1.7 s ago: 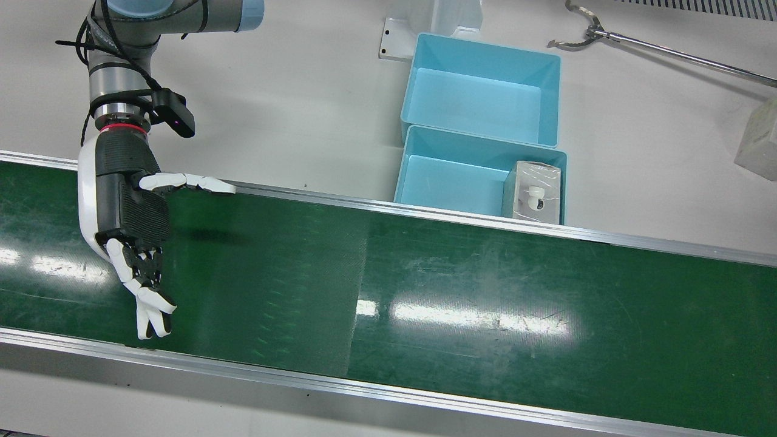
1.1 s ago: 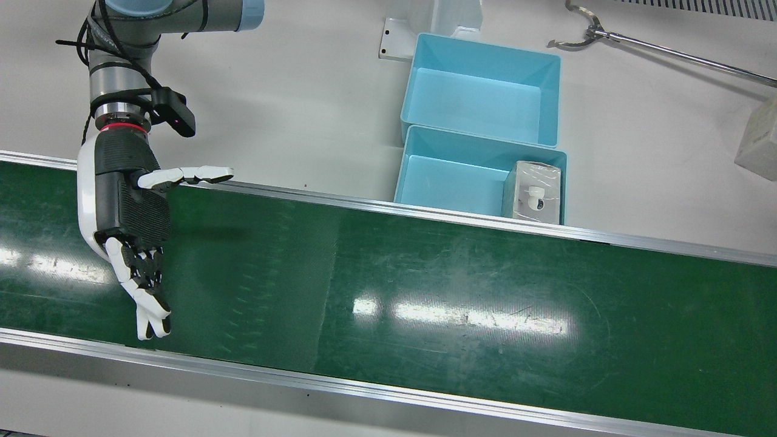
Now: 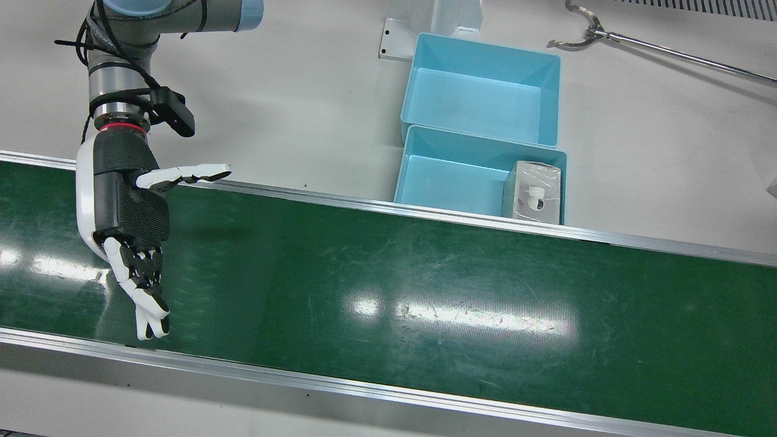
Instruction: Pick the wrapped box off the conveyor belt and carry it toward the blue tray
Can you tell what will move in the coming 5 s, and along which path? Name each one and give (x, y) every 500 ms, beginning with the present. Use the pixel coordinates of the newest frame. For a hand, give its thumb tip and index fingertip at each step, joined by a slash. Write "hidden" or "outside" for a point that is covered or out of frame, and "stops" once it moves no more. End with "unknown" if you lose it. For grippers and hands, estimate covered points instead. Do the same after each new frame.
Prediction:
plastic-wrapped white box: hidden hidden hidden hidden hidden hidden hidden (771, 336) (751, 331) (729, 326) (707, 322)
five-fingered robot hand: (229, 170)/(166, 314) (229, 170)/(168, 313) (230, 170)/(170, 312) (231, 169)/(173, 311) (233, 168)/(175, 310) (233, 168)/(177, 309) stops

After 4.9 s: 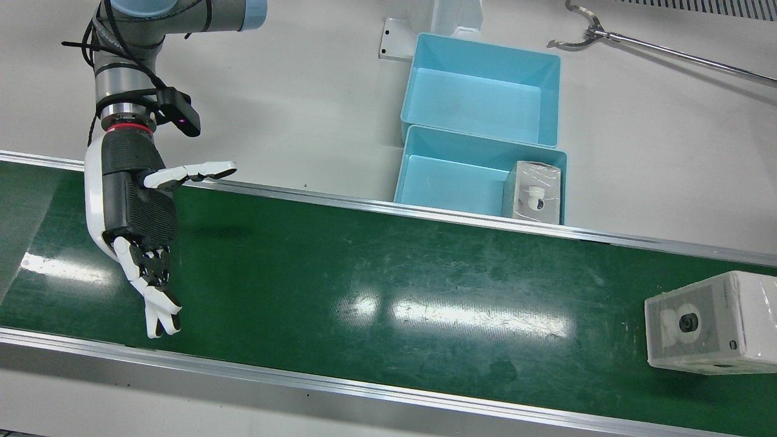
plastic-wrapped white box: (714, 323) (692, 319) (669, 314) (640, 310) (610, 306) (581, 302) (550, 297) (520, 293) (490, 289) (460, 284) (428, 280)
five-fingered robot hand: (236, 166)/(180, 310) (239, 169)/(189, 307) (243, 172)/(199, 305) (240, 174)/(196, 306) (238, 177)/(193, 306) (235, 178)/(190, 307) (234, 177)/(187, 309) (232, 177)/(184, 311) stops

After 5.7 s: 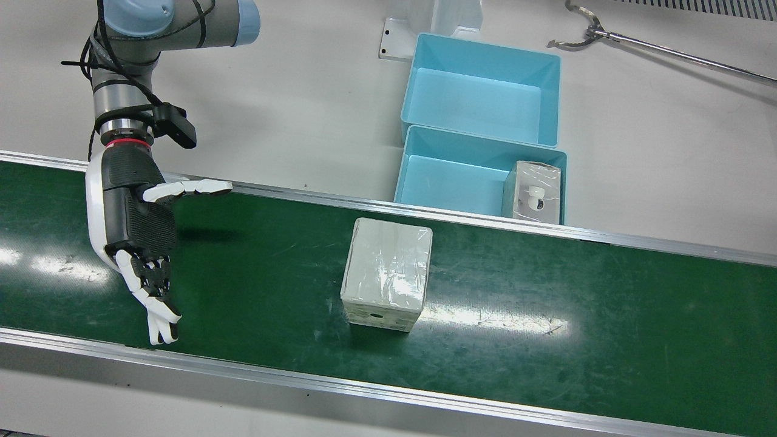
plastic-wrapped white box: (386, 274) (353, 270) (321, 266) (291, 262) (262, 258) (233, 253) (207, 250) (203, 243) (273, 212) (344, 181) (421, 148)
five-fingered robot hand: (232, 186)/(180, 319) (231, 186)/(179, 319) (231, 186)/(178, 319) (231, 187)/(178, 320) (231, 189)/(178, 321) (231, 193)/(179, 323) (231, 196)/(185, 318) (224, 204)/(205, 291) (262, 177)/(259, 256) (303, 149)/(317, 221) (377, 126)/(405, 186)

